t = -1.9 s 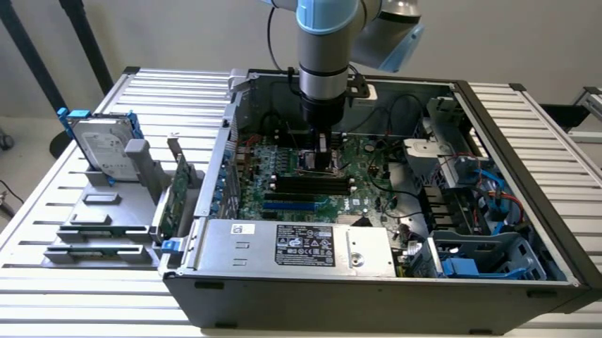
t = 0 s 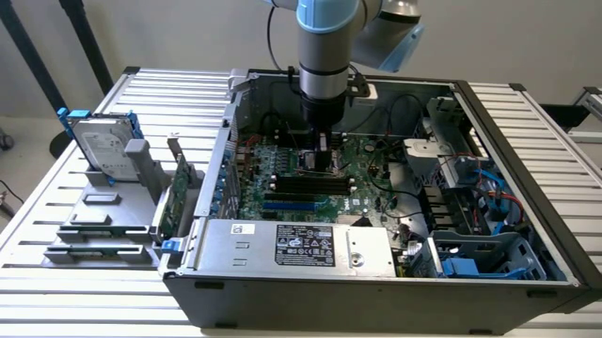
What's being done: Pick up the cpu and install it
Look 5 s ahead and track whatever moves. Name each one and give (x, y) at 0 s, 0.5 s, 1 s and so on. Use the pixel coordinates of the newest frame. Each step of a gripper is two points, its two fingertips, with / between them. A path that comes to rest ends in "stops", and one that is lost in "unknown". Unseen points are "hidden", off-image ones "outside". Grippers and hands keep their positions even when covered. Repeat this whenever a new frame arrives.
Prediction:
gripper: (321, 173)/(319, 154) (321, 172)/(319, 153) (321, 170)/(319, 151) (318, 168)/(317, 149) (309, 164)/(308, 153) (299, 160)/(298, 155) (294, 157)/(294, 156) (294, 157)/(294, 156) (294, 157)/(294, 156) (294, 156)/(294, 156) (302, 156)/(302, 156)

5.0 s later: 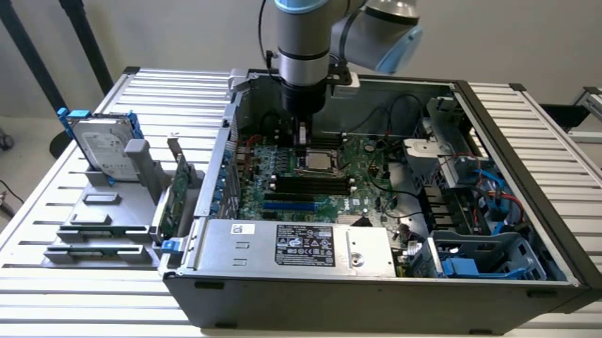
gripper: (302, 156)/(302, 156) (312, 154)/(312, 154) (322, 151)/(322, 151) (334, 147)/(334, 146) (346, 144)/(346, 144) (359, 142)/(359, 141) (370, 141)/(370, 141) (374, 143)/(374, 143) (373, 147)/(373, 147) (372, 150)/(372, 149) (368, 151)/(368, 150)

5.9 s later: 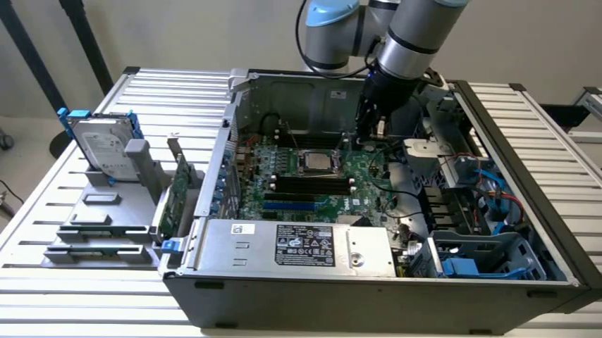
metal CPU socket load plate: (339, 150) (334, 151) (328, 153) (325, 155) (322, 157) (320, 160) stops
gripper: (357, 150)/(357, 150) (351, 149)/(351, 149) (345, 149)/(345, 149) (339, 148)/(339, 148) (332, 148)/(332, 148) (326, 149)/(326, 149) (315, 151)/(315, 151) (308, 154)/(308, 154) (306, 158)/(306, 158) (302, 161)/(302, 161) (302, 162)/(302, 162)

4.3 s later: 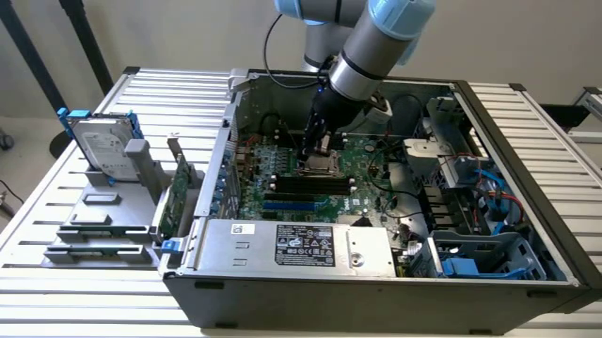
gripper: (303, 160)/(303, 160) (302, 162)/(302, 162) (302, 162)/(302, 162) (301, 162)/(301, 162) (301, 163)/(301, 163) (301, 164)/(301, 164) (301, 164)/(301, 164) (300, 163)/(300, 163) (298, 161)/(298, 161) (293, 159)/(293, 159) (287, 159)/(287, 158)

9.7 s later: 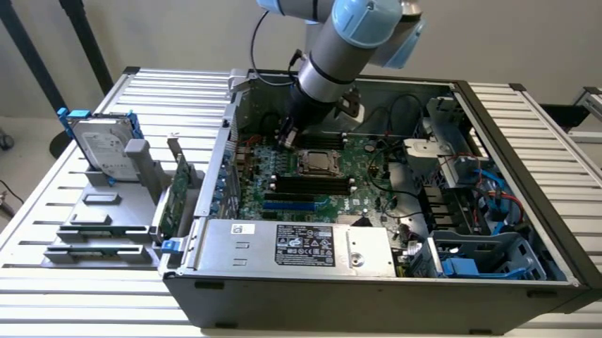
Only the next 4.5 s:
gripper: (280, 152)/(280, 151) (281, 150)/(281, 150) (282, 146)/(282, 146) (282, 143)/(282, 143) (281, 141)/(281, 141) (277, 140)/(277, 140) (276, 139)/(276, 139) (276, 137)/(276, 137) stops

